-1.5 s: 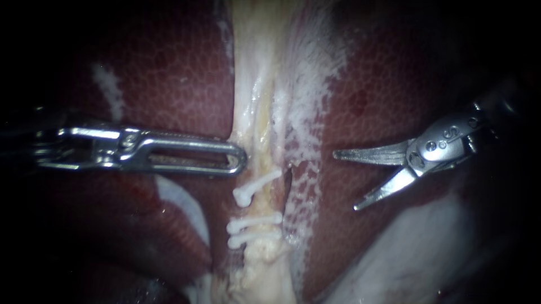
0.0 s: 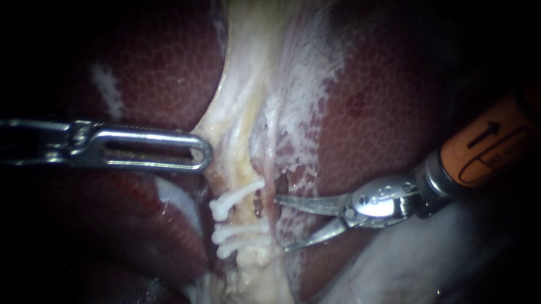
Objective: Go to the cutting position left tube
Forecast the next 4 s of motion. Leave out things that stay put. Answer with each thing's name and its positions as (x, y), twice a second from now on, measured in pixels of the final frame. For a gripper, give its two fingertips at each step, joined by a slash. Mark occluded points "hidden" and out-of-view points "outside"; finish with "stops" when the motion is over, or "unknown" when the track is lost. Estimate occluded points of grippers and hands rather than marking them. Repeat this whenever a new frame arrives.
right gripper: (275, 199)/(283, 250) (264, 201)/(276, 250) (253, 203)/(268, 251) (249, 206)/(257, 253) (245, 208)/(247, 255) (238, 208)/(231, 256) (235, 206)/(225, 249) stops

